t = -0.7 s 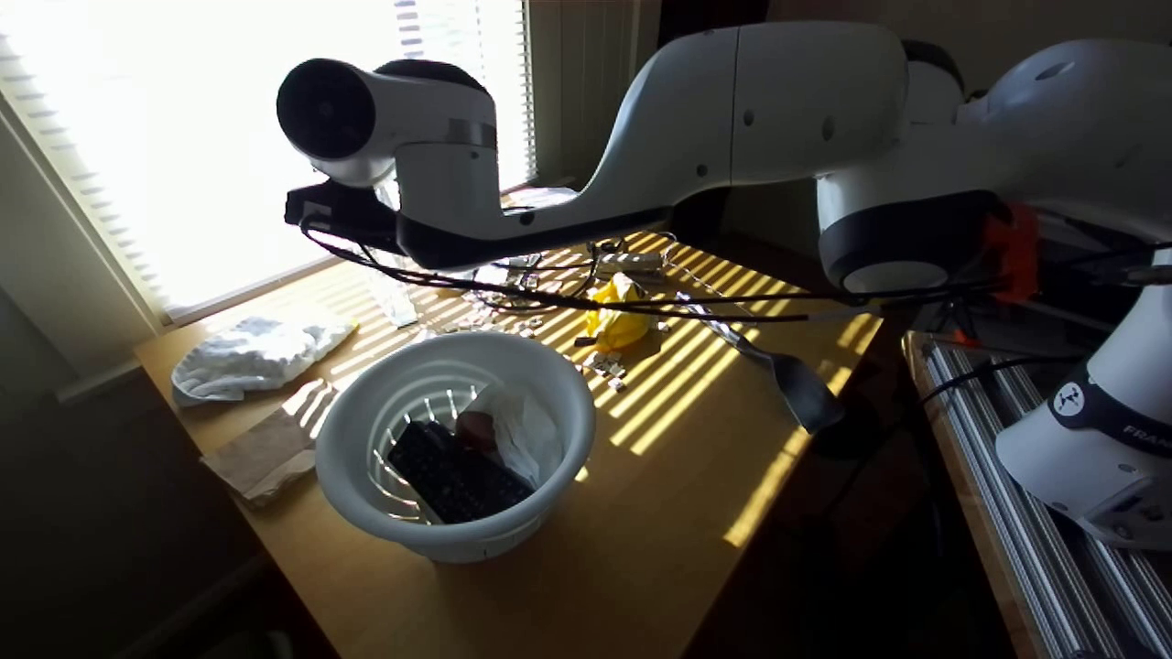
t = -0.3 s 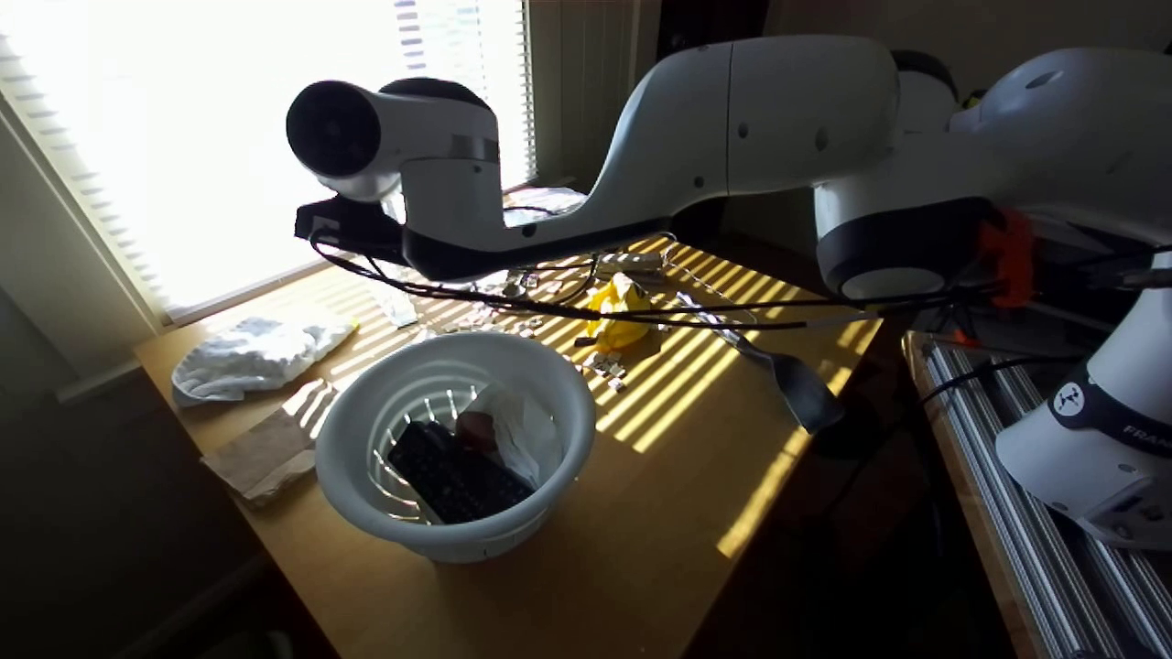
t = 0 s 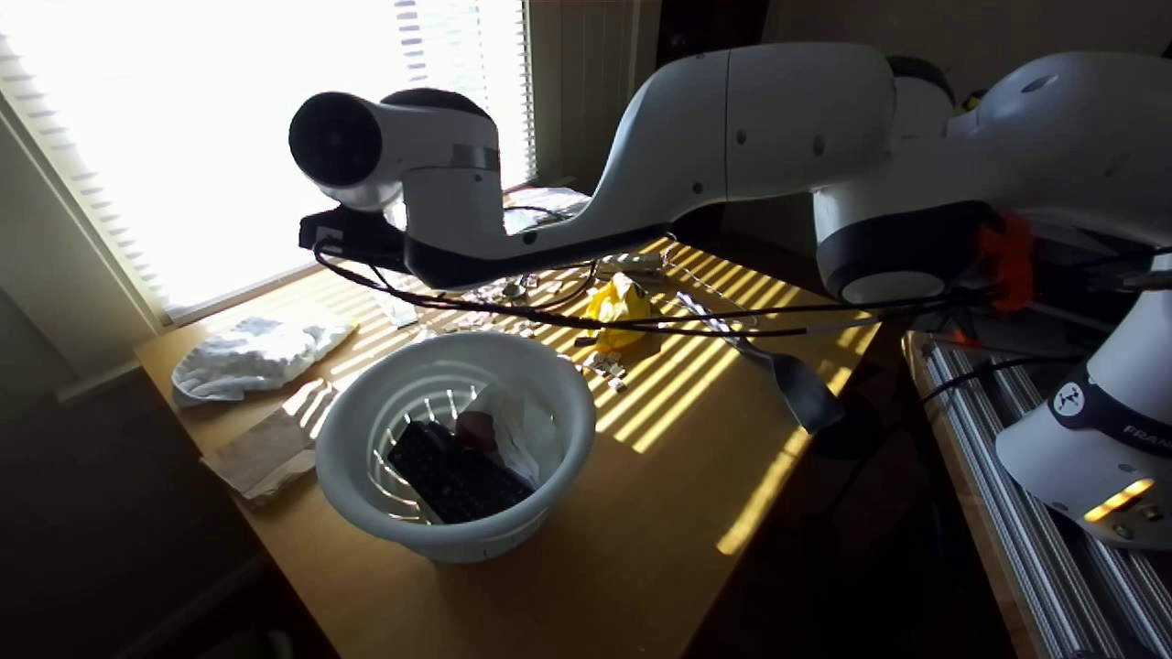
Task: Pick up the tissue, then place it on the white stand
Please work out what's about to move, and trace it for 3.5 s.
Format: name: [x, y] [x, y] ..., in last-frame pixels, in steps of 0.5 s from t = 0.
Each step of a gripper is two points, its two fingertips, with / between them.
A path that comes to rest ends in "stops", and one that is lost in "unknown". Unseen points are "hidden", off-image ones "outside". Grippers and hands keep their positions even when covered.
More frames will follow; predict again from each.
gripper: [388, 189]/[388, 189] [395, 206]/[394, 206] [401, 201]/[375, 194] [400, 174]/[337, 156] [387, 176]/[323, 156] [291, 160]/[258, 147] [314, 185]/[314, 184] [345, 194]/[345, 194]

